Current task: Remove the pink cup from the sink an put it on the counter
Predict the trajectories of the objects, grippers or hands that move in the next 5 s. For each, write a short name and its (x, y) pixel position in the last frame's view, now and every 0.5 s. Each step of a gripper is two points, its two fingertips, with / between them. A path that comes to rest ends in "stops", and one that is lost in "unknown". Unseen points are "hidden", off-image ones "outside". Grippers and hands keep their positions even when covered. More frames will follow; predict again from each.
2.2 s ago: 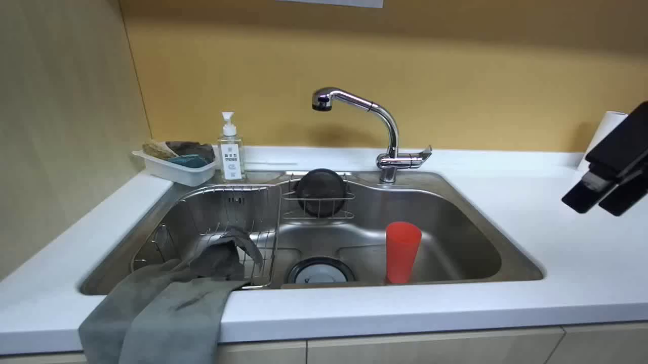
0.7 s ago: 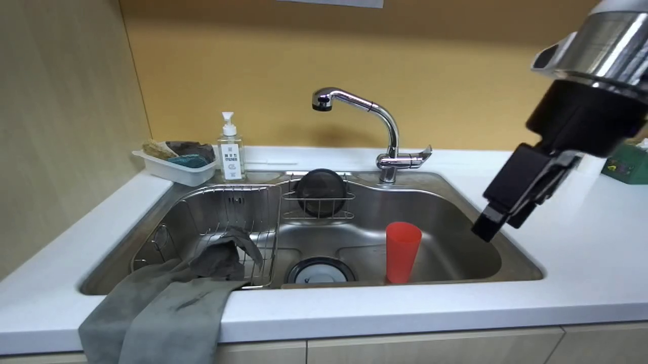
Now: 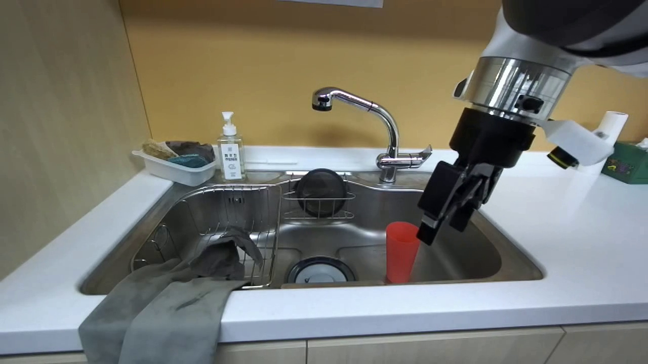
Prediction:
pink plastic cup: (402, 253) (402, 253) (402, 253) (402, 253) (402, 253) (402, 253) (402, 253) (402, 248) (404, 226) (412, 201) (432, 188)
black robot gripper: (424, 241)/(457, 227) (395, 236)/(426, 222) (375, 225)/(404, 209) (373, 220)/(400, 204) (376, 234)/(402, 219) (377, 249)/(402, 233) (380, 248)/(397, 236) (387, 239)/(392, 234) (391, 215)/(395, 211) (398, 188)/(402, 185) (417, 171)/(421, 168)

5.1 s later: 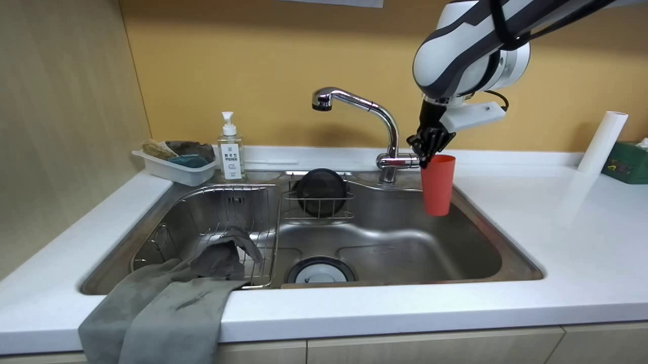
pink plastic cup: (437, 184) (467, 161) (497, 138) (533, 134) (544, 139) (627, 135) (646, 172) (598, 192) (573, 186) (561, 181) (557, 185)
black robot gripper: (422, 167)/(426, 164) (453, 141)/(457, 138) (483, 114)/(487, 111) (519, 110)/(523, 108) (530, 113)/(534, 111) (612, 100)/(618, 98) outside (594, 156)/(600, 154) (574, 155)/(579, 153) (561, 155)/(565, 153) (556, 165)/(560, 163)

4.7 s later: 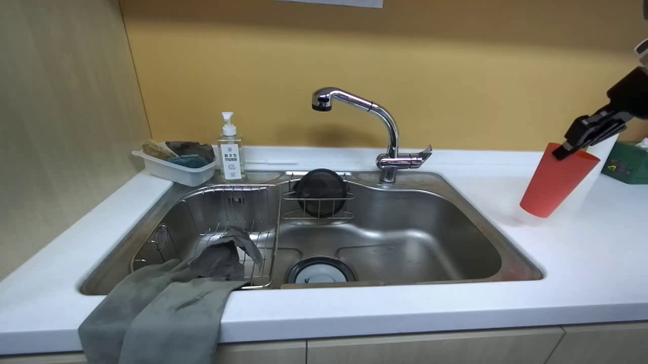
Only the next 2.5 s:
pink plastic cup: (557, 179) (556, 186) (555, 190) (555, 194) stops
black robot gripper: (557, 156)/(561, 154) (555, 167)/(559, 165) (553, 174)/(557, 171) (552, 180)/(556, 176) (551, 180)/(554, 174) (541, 166)/(548, 157)

